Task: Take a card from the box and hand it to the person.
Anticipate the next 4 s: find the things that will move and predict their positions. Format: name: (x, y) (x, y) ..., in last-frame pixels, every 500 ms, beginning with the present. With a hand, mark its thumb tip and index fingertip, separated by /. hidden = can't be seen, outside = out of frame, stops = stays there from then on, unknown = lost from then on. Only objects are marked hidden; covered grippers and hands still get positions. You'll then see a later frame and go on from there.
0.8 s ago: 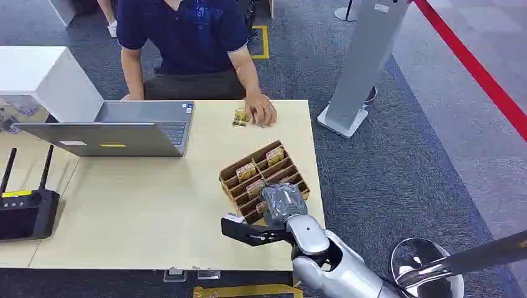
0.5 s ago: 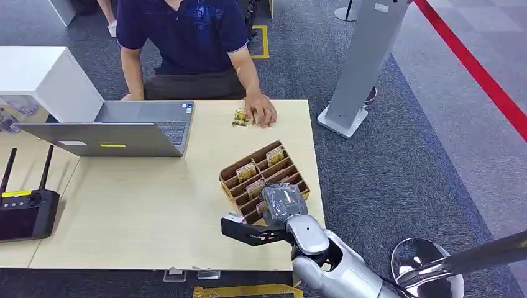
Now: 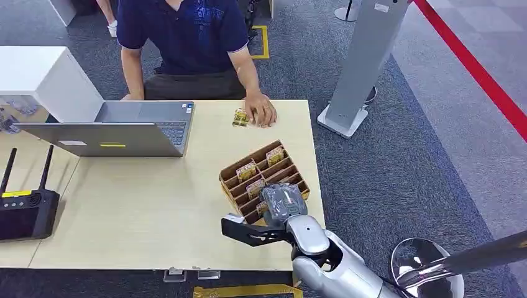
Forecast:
small yellow printed card: (264, 207) (264, 207) (266, 208) (267, 208) (268, 208) (269, 196) (268, 172) (267, 143) (268, 125)
five-fingered robot hand: (269, 213)/(263, 200) (269, 213)/(264, 203) (269, 213)/(265, 204) (268, 212)/(266, 205) (269, 210)/(267, 205) (272, 198)/(270, 192) (272, 175)/(270, 168) (268, 147)/(268, 139) (266, 129)/(266, 121)
human hand on the right: (251, 122)/(260, 125) (251, 122)/(260, 125) (251, 122)/(260, 125) (251, 122)/(260, 125) (251, 122)/(260, 125) (251, 121)/(261, 124) (238, 109)/(248, 113) (241, 110)/(250, 113) (252, 119)/(262, 121)

